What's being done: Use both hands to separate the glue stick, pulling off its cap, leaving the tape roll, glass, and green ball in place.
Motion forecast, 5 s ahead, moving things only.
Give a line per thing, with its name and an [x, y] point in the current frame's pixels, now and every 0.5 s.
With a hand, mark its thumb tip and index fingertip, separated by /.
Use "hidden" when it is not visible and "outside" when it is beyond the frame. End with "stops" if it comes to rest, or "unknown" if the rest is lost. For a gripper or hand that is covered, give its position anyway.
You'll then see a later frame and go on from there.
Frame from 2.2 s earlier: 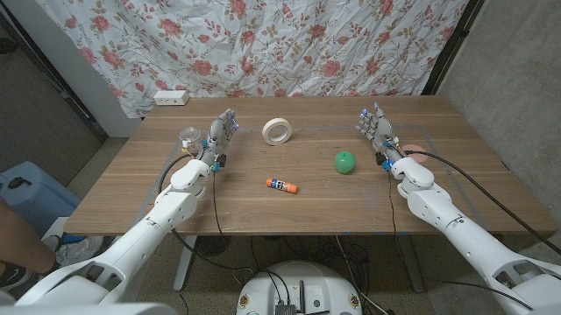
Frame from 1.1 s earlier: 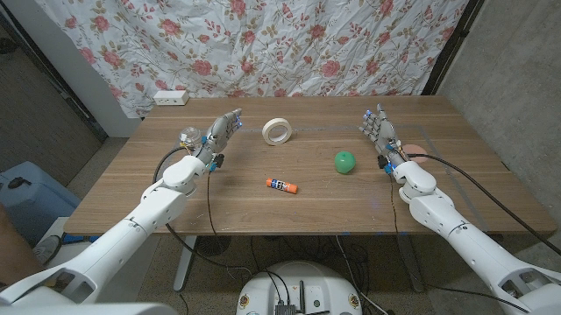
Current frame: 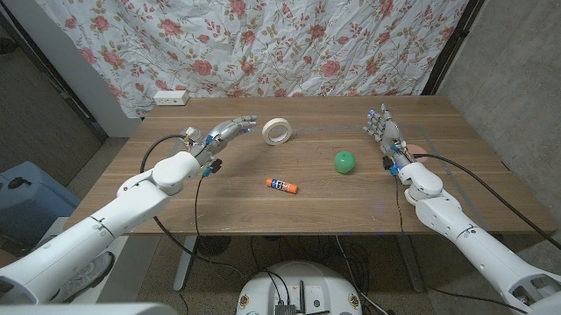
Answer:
left robot hand: [256, 123]/[256, 117] [265, 137]/[266, 126] [271, 149]/[273, 135] [274, 160]/[277, 144] [275, 171]/[280, 153] [275, 179]/[280, 158] [276, 188]/[283, 165] [277, 193]/[284, 171] [277, 196]/[284, 176] stops
right robot hand: [383, 104]/[372, 111] [388, 104]/[376, 110] [393, 105]/[381, 111] [395, 106]/[383, 112] [397, 107]/[386, 113] [399, 107]/[387, 113] [399, 108]/[387, 114] [399, 109]/[386, 115] stops

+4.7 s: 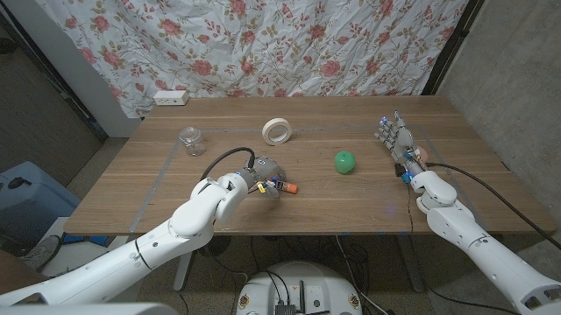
glue stick body: [280, 185] [280, 185] [280, 185] [280, 185] [280, 185] [280, 183] [282, 178] [285, 169] [288, 162] [293, 155] [299, 148]
orange glue stick cap: [293, 189] [293, 189] [293, 189] [293, 189] [293, 190] [293, 189] [294, 183] [297, 174] [301, 165] [306, 156] [312, 148]
left robot hand: [278, 198]/[284, 179] [279, 195]/[283, 179] [279, 193]/[283, 179] [279, 192]/[283, 180] [280, 191]/[284, 180] [280, 190]/[283, 179] [281, 183]/[285, 173] [283, 173]/[287, 165] [286, 165]/[290, 158] [291, 159]/[295, 151] [297, 152]/[300, 143]
right robot hand: [396, 112]/[383, 118] [397, 113]/[384, 119] [398, 113]/[385, 119] [399, 113]/[386, 119] [400, 114]/[387, 120] [401, 113]/[387, 119] [401, 110]/[387, 116] [401, 108]/[387, 113] [396, 109]/[385, 111] [385, 118]/[382, 108] [379, 124]/[379, 106]

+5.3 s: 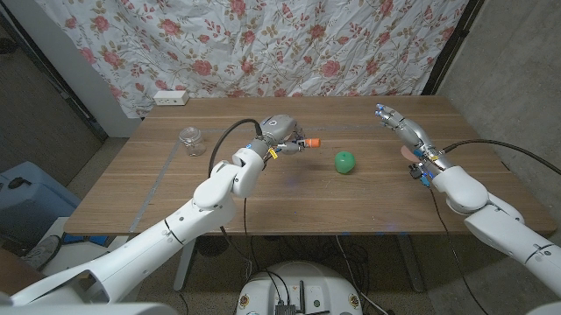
glue stick body: [302, 144] [307, 139] [313, 135] [317, 134] [319, 135] [322, 136] stops
orange glue stick cap: [316, 143] [320, 137] [325, 132] [329, 131] [332, 131] [334, 132] stops
left robot hand: [301, 148]/[303, 138] [306, 144]/[307, 134] [311, 141]/[312, 130] [315, 140]/[315, 129] [317, 141]/[317, 130] stops
right robot hand: [381, 123]/[378, 106] [371, 122]/[372, 107] [362, 128]/[365, 109] [355, 133]/[357, 110] [350, 137]/[351, 111] [345, 140]/[345, 112] [340, 142]/[338, 114] [338, 143]/[334, 116] [336, 142]/[332, 117] [336, 141]/[332, 119] [337, 140]/[334, 122]

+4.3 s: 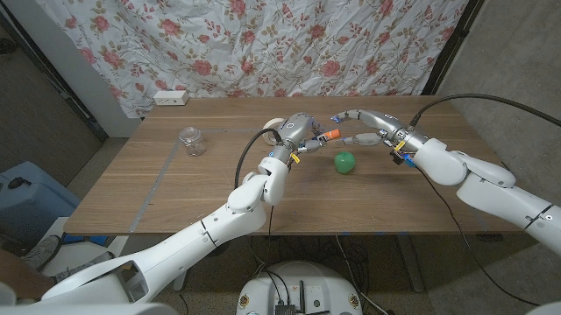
right robot hand: [336, 142]/[331, 118] [337, 141]/[333, 121] [338, 140]/[335, 123] [338, 139]/[337, 125] [338, 137]/[337, 127] [337, 136]/[337, 127] [337, 136]/[337, 127] [338, 135]/[337, 126] [339, 134]/[337, 126] stops

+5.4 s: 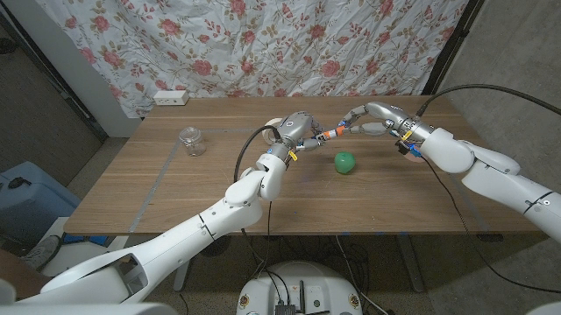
glue stick body: [321, 137] [319, 137] [314, 140] [308, 143] [303, 148] [298, 153] [295, 157] [292, 161] [289, 165] [288, 168] [286, 170]
orange glue stick cap: [340, 129] [343, 128] [347, 125] [350, 124] [352, 125] [353, 127] [353, 131] [353, 134] [353, 138] [351, 141] [353, 146]
left robot hand: [319, 143]/[318, 131] [316, 143]/[316, 132] [312, 144]/[312, 134] [306, 147]/[307, 137] [301, 152]/[302, 143] [296, 156]/[299, 148] [292, 160]/[296, 152] [289, 164]/[292, 156] [287, 168]/[290, 160] [286, 172]/[289, 163] [285, 175]/[288, 165]
right robot hand: [344, 131]/[341, 123] [346, 129]/[344, 122] [350, 126]/[347, 119] [352, 125]/[350, 119] [355, 125]/[352, 121] [356, 127]/[353, 123] [356, 130]/[353, 126] [357, 132]/[352, 129] [355, 136]/[351, 132] [353, 141]/[349, 136] [352, 144]/[350, 139]

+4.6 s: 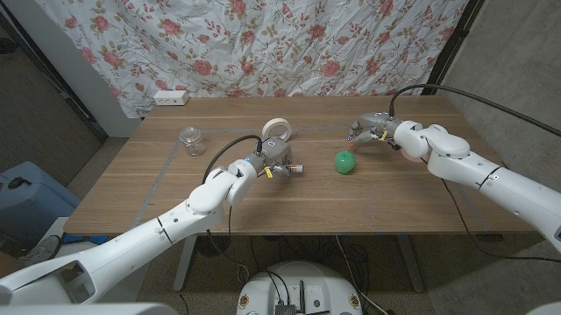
orange glue stick cap: [351, 142] [353, 147] [356, 151] stops
left robot hand: [286, 173]/[289, 164] [285, 175]/[288, 165] [285, 177]/[287, 167] [284, 179]/[286, 168] [283, 179]/[285, 169] [283, 180]/[284, 169] [282, 181]/[284, 168] [281, 182]/[283, 168] [281, 182]/[281, 166] [281, 181]/[279, 164] [277, 174]/[275, 157]
right robot hand: [352, 142]/[349, 137] [352, 145]/[350, 140] [352, 148]/[351, 143] [351, 150]/[351, 144] [349, 149]/[349, 141] [348, 149]/[349, 139] [348, 149]/[349, 138] [347, 149]/[349, 136] [345, 147]/[348, 133] [343, 146]/[348, 131] [340, 139]/[347, 127]

